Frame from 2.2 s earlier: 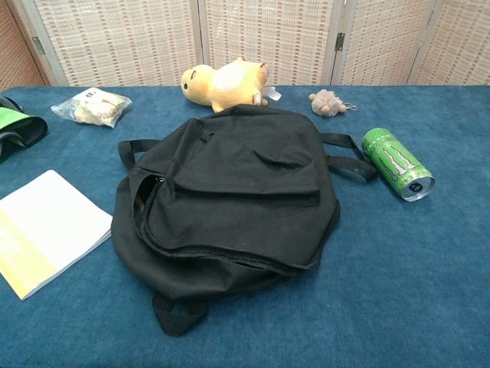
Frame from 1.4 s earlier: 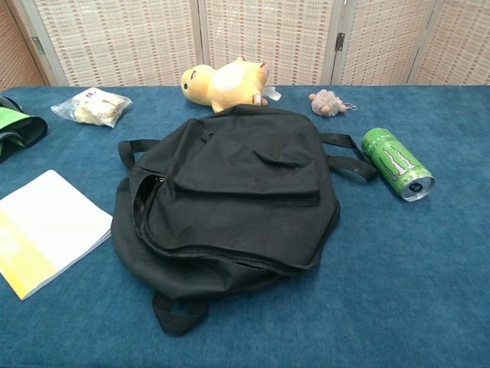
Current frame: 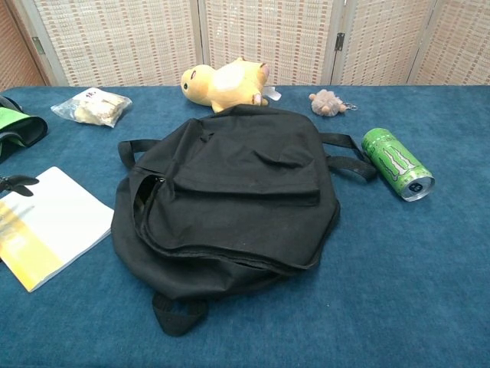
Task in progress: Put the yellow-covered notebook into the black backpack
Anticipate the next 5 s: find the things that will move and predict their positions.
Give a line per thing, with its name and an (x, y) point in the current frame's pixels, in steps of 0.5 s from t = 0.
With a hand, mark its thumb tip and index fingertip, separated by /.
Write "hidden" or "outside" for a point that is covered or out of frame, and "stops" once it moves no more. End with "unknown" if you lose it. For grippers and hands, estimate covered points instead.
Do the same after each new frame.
yellow and white notebook: (47, 224) (49, 222) (55, 218) (59, 210) (61, 202) (61, 192) (58, 184) (54, 182) (46, 171) (38, 142) (64, 141)
left robot hand: (14, 249)/(33, 195) (20, 247)/(38, 192) (30, 244)/(49, 189) (38, 234)/(57, 187) (44, 222)/(66, 182) (47, 207)/(67, 174) (45, 194)/(51, 177) (39, 186)/(34, 177) (22, 166)/(14, 156) (3, 138)/(0, 125) (15, 140)/(1, 132)

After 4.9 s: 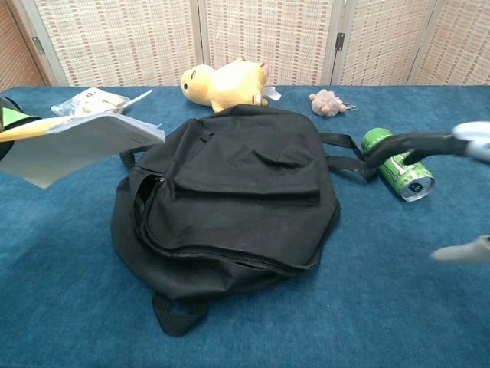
yellow and white notebook: (63, 141) (69, 140) (72, 138) (73, 140) (84, 151) (107, 167) (157, 169) (186, 169) (194, 179) (198, 174) (216, 194)
black backpack: (226, 204) (226, 204) (226, 204) (224, 202) (223, 202) (221, 200) (213, 190) (206, 181) (203, 173) (199, 165) (194, 160)
left robot hand: (15, 140)/(0, 132) (18, 141)/(4, 132) (20, 138)/(6, 129) (22, 138)/(8, 130) (27, 152)/(12, 142) (39, 179)/(22, 165) (98, 184)/(84, 167) (140, 184)/(129, 168) (166, 198)/(162, 182) (179, 194)/(178, 180) (205, 214)/(213, 204)
right robot hand: (432, 255)/(366, 167) (304, 270)/(257, 201) (261, 264)/(226, 209) (256, 240)/(230, 205) (249, 210)/(236, 186) (236, 150)/(244, 126) (193, 101)/(201, 86) (175, 80)/(185, 67) (171, 65)/(181, 53) (165, 52)/(176, 40) (150, 46)/(163, 32)

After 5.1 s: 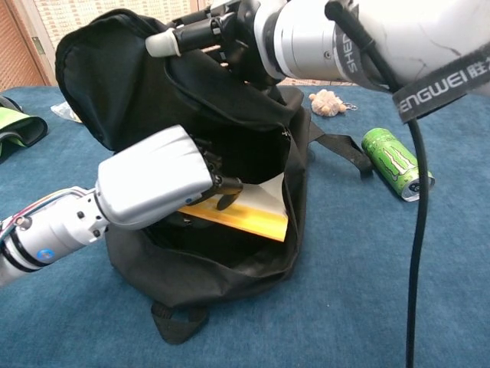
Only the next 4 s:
yellow and white notebook: (220, 198) (226, 187) (221, 179) (222, 184) (221, 185) (223, 185) (224, 185) hidden hidden
black backpack: (193, 159) (190, 162) (188, 164) (193, 165) (198, 165) (201, 173) (207, 209) (220, 209) (220, 209)
left robot hand: (211, 219)/(220, 209) (204, 209)/(211, 198) (188, 195)/(189, 188) (175, 205)/(198, 160) (156, 205)/(176, 123) (113, 212)/(119, 166) (16, 213)/(9, 177) outside outside
right robot hand: (147, 45)/(161, 30) (142, 48)/(157, 32) (136, 51)/(152, 35) (152, 46)/(166, 31) (168, 36)/(182, 23) (185, 51)/(201, 37) (167, 94)/(180, 66) (316, 87)/(290, 51) outside

